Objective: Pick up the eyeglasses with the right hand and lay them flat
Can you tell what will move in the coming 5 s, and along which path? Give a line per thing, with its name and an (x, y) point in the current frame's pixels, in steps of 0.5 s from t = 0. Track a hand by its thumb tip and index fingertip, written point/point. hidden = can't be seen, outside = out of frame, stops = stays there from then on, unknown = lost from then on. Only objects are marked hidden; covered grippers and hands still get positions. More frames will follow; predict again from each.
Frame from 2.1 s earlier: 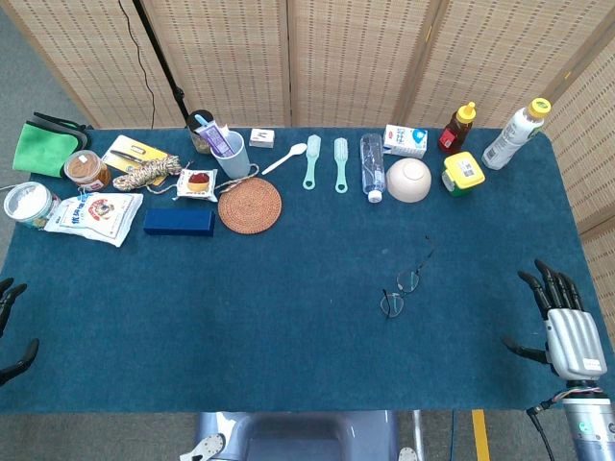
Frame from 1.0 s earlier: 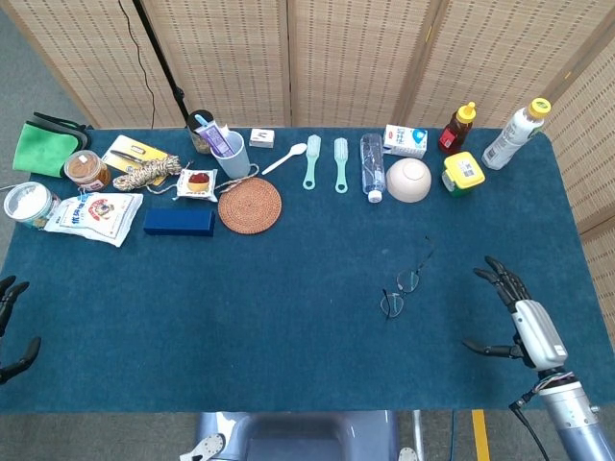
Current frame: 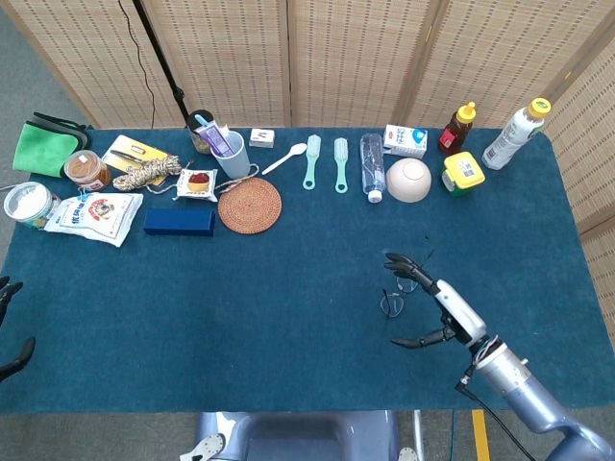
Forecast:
wire-rimmed eyeglasses: (403, 287) (403, 287) (403, 287) (407, 283) (416, 277) (422, 276) (430, 277) (438, 277) stops
right robot hand: (391, 340)/(384, 265) (358, 370)/(347, 296) (339, 373)/(331, 298) (346, 355)/(349, 287) (372, 340)/(383, 276) (394, 325)/(412, 267) (412, 314)/(430, 264) (430, 307)/(448, 266) (435, 312)/(439, 264) (445, 315)/(442, 269) (454, 321)/(445, 276)

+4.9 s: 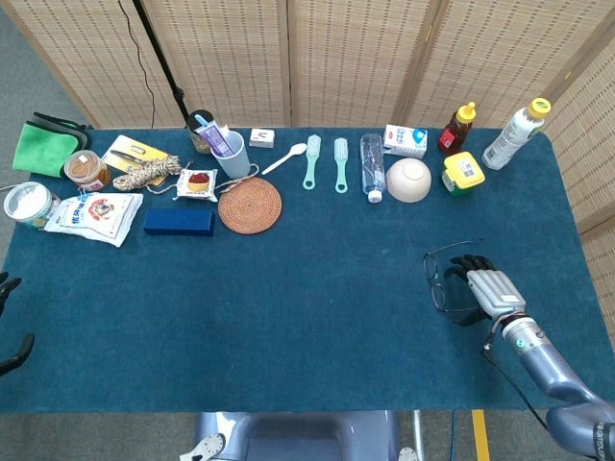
wire-rimmed eyeglasses: (439, 277) (439, 277) (439, 277) (422, 282) (402, 284) (402, 284) (402, 284) (402, 284) (421, 282) (430, 286) (430, 286)
left robot hand: (32, 334)/(21, 279) (25, 336)/(13, 280) (24, 337)/(12, 281) (23, 336)/(11, 281) (23, 336)/(11, 281) (26, 337)/(13, 281) (15, 339)/(2, 284) (12, 341)/(0, 286) (19, 339)/(7, 284) (27, 337)/(15, 282) (30, 338)/(19, 282)
right robot hand: (453, 321)/(445, 276) (457, 324)/(443, 279) (455, 327)/(439, 282) (435, 333)/(418, 286) (417, 333)/(397, 287) (406, 319)/(397, 272) (395, 324)/(371, 275) (403, 316)/(382, 270) (423, 311)/(406, 264) (445, 312)/(428, 262) (457, 337)/(439, 287)

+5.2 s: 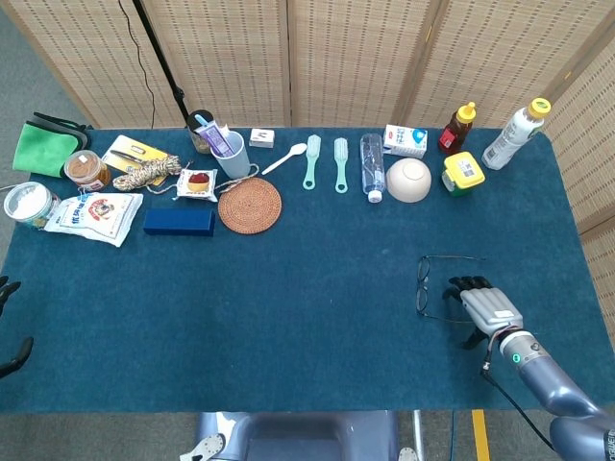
right robot hand: (462, 347)/(444, 297) (443, 349)/(425, 300) (432, 342)/(411, 292) (427, 334)/(409, 280) (416, 328)/(402, 270) (403, 323)/(392, 263) (405, 318)/(397, 258) (410, 318)/(401, 259) (417, 319)/(409, 263) (421, 319)/(414, 269) (423, 318)/(416, 270)

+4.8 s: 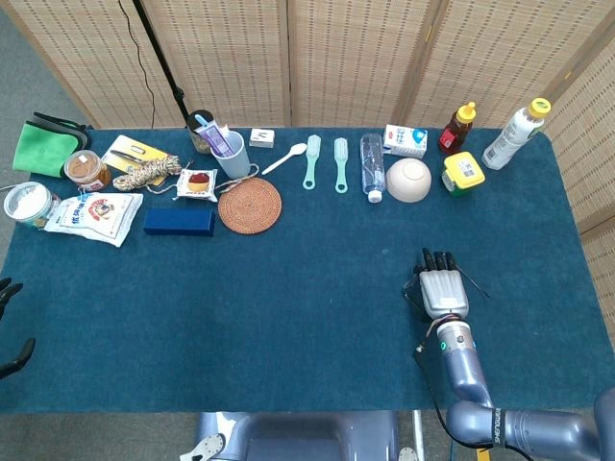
right robot hand: (423, 319)/(415, 270) (423, 316)/(416, 270) (423, 310)/(416, 268) (424, 305)/(417, 261) (423, 300)/(416, 259) (424, 296)/(418, 257) (427, 296)/(419, 257) (448, 297)/(436, 258) (482, 306)/(471, 265) (499, 326)/(488, 291) (502, 337)/(492, 306)

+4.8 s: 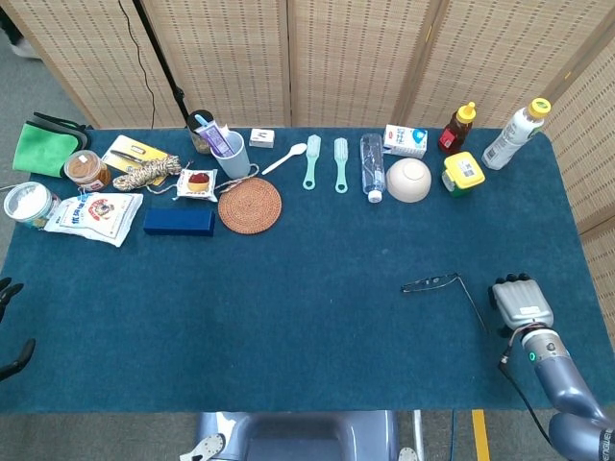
right robot hand: (502, 332)/(492, 301) (503, 344)/(493, 315) (492, 346)/(482, 319) (489, 348)/(478, 322) (491, 348)/(481, 324) (481, 349)/(471, 327) (451, 344)/(437, 320) (429, 326)/(415, 300) (438, 315)/(420, 282) (449, 309)/(428, 268) (459, 309)/(438, 270)

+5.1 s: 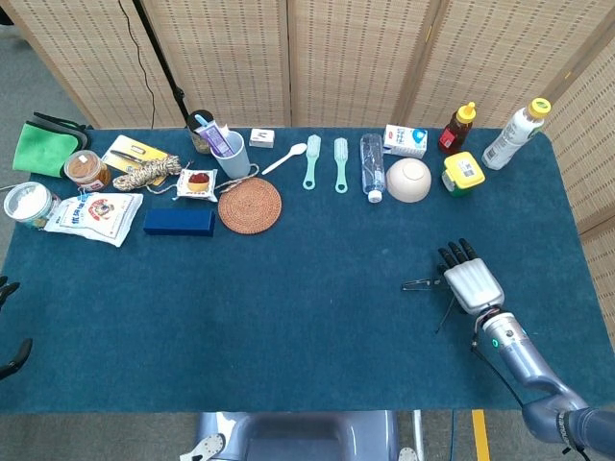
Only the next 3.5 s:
left robot hand: (30, 339)/(19, 283) (29, 340)/(18, 285) (26, 341)/(14, 286) (22, 343)/(10, 287) (24, 342)/(11, 286) (25, 347)/(12, 291) (26, 354)/(14, 300) (31, 353)/(21, 302)
right robot hand: (460, 309)/(439, 270) (455, 306)/(437, 270) (451, 306)/(434, 269) (445, 303)/(429, 267) (447, 303)/(429, 265) (462, 306)/(453, 268) (493, 328)/(492, 287) (507, 339)/(508, 297)

